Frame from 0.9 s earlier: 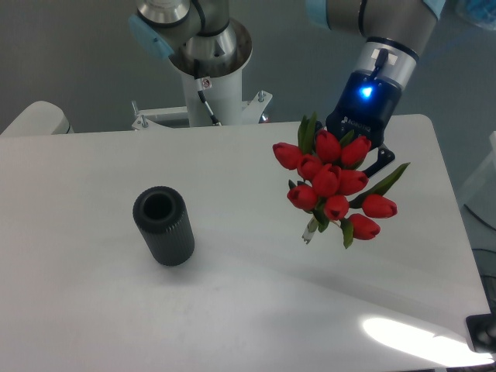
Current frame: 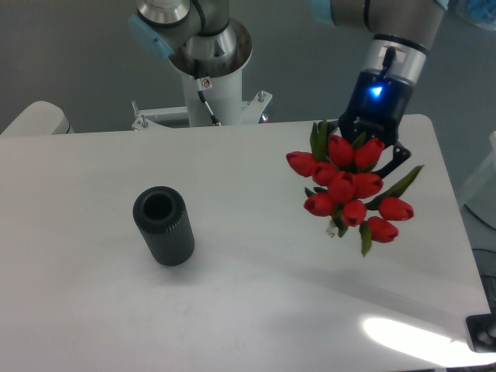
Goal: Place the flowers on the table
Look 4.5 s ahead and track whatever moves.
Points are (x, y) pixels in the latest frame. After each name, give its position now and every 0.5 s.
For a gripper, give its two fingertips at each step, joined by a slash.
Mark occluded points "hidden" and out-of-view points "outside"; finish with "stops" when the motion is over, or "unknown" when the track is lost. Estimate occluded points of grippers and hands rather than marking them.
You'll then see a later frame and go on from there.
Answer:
red tulip bouquet: (350, 188) (338, 208) (285, 240) (272, 260) (280, 271) (284, 278) (284, 281) stops
gripper: (349, 203)/(330, 195) (353, 208)/(335, 201) (312, 229)/(298, 220) (291, 244)/(282, 236) (301, 259)/(292, 250) (301, 266)/(293, 258) (306, 276)/(290, 258) (333, 289)/(301, 258) (352, 260)/(315, 225) (405, 210)/(373, 173)

